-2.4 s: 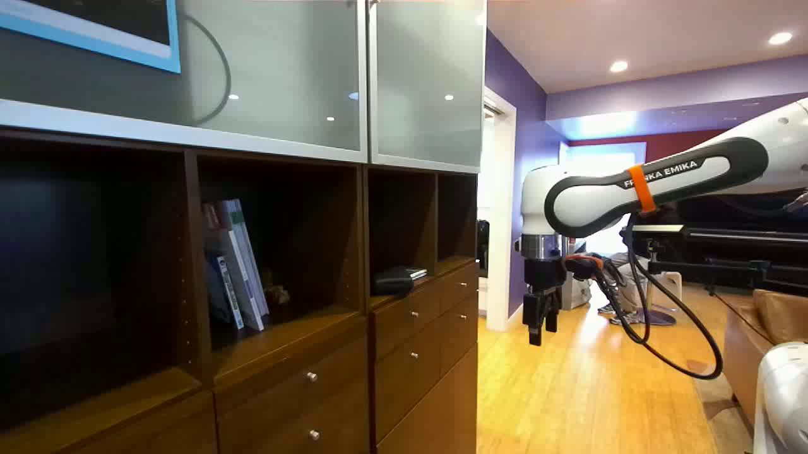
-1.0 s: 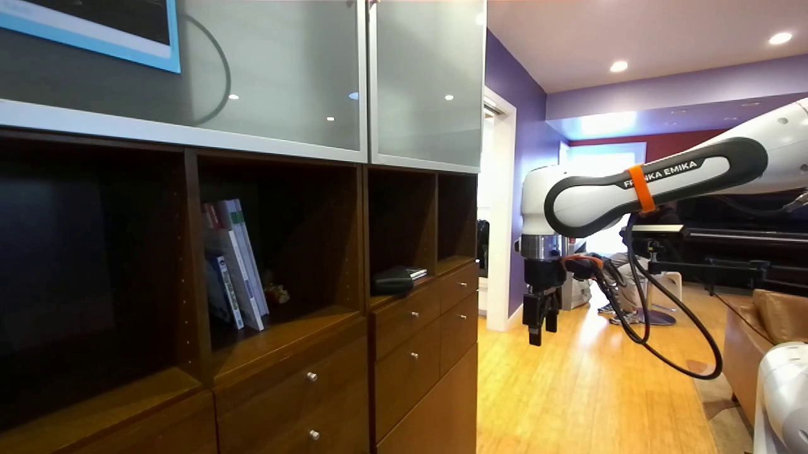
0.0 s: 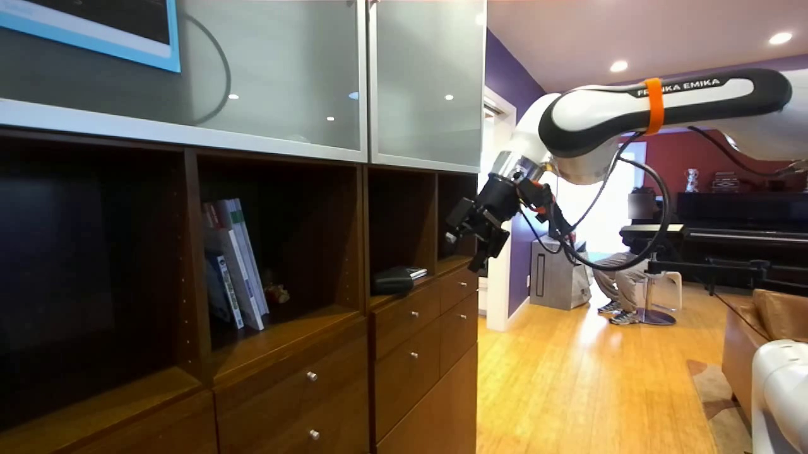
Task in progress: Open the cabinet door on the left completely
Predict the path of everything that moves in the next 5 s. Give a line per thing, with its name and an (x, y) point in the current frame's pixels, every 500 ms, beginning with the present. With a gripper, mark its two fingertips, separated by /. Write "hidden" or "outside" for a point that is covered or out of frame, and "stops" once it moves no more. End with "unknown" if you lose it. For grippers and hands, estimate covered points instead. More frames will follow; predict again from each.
gripper: (472, 271)/(447, 257) (452, 236)/(426, 209) (491, 195)/(476, 162) (489, 198)/(474, 165) (489, 198)/(474, 165) (489, 198)/(474, 165) (489, 198)/(474, 165) (490, 176)/(475, 140) (469, 145)/(458, 106) (431, 138)/(420, 100) (412, 139)/(400, 100)

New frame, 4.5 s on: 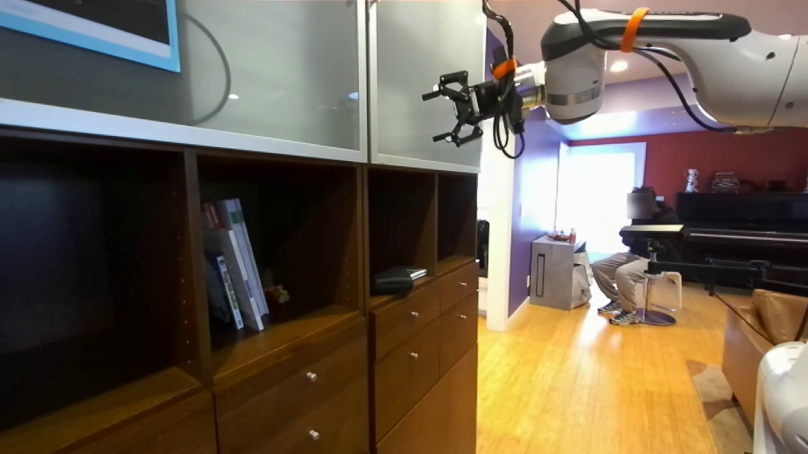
frosted glass cabinet door: (192, 71) (192, 71) (192, 71) (192, 71) (192, 71) (192, 71) (192, 71) (193, 71) (196, 71) (202, 71) (213, 70)
gripper: (433, 139)/(423, 101) (412, 139)/(400, 101) (407, 139)/(396, 101) (393, 138)/(384, 101) (379, 133)/(371, 96) (369, 130)/(363, 92) (365, 130)/(358, 92) (365, 130)/(357, 92) (370, 129)/(359, 89) (380, 127)/(368, 86) (401, 124)/(386, 80)

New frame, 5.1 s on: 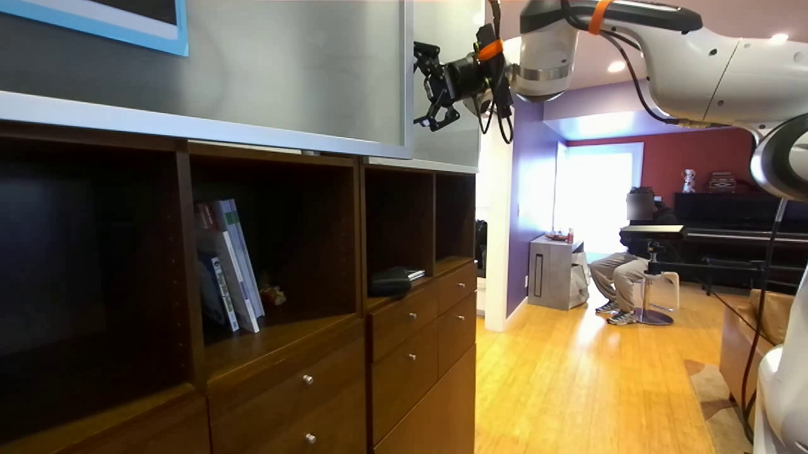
frosted glass cabinet door: (216, 69) (231, 68) (252, 66) (267, 64) (277, 63) (276, 63) (265, 65) (253, 66) (234, 68) (221, 69) (226, 69)
gripper: (408, 122)/(392, 78) (438, 117)/(421, 68) (476, 109)/(461, 52) (517, 101)/(509, 33) (531, 95)/(525, 22) (537, 97)/(526, 31) (526, 96)/(511, 39) (498, 95)/(483, 43) (445, 104)/(433, 55) (412, 121)/(402, 75) (418, 122)/(408, 74)

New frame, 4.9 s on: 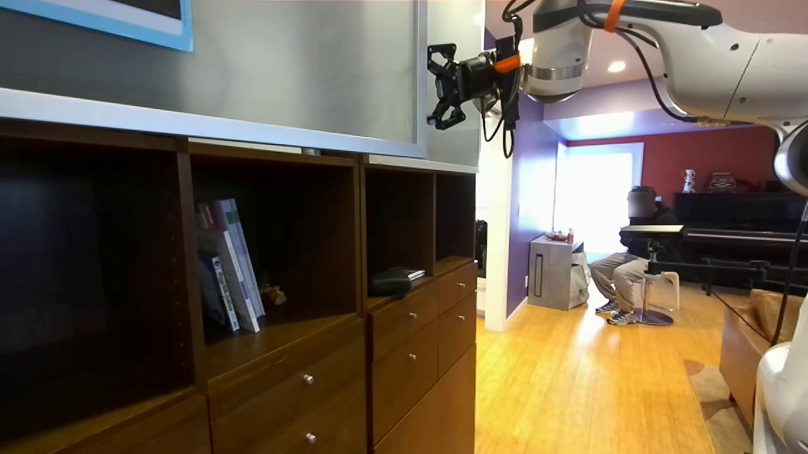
frosted glass cabinet door: (223, 69) (242, 67) (260, 65) (285, 61) (328, 55) (345, 53) (361, 50) (380, 47) (399, 44) (415, 41) (413, 39)
gripper: (416, 121)/(406, 74) (438, 121)/(427, 70) (465, 113)/(454, 57) (496, 92)/(490, 19) (515, 78)/outside (515, 70)/outside (523, 51)/outside (514, 44)/outside (519, 2)/outside outside outside

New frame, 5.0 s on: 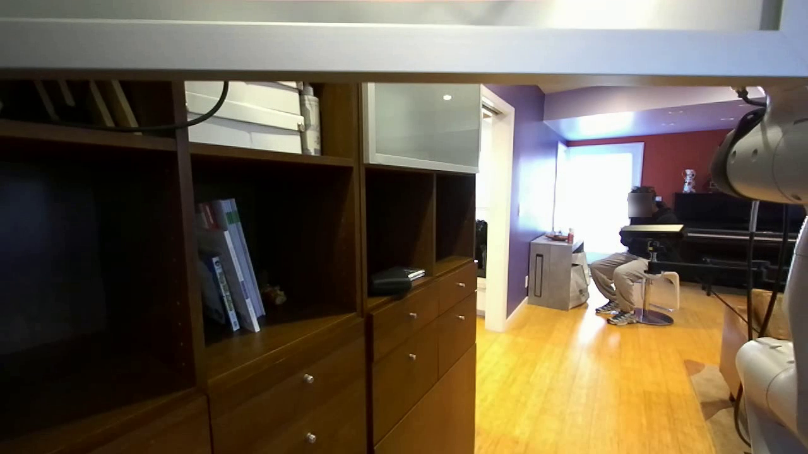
frosted glass cabinet door: (413, 39) (409, 37) (403, 34) (387, 27) (332, 18) (315, 16) (282, 15) hidden hidden hidden hidden

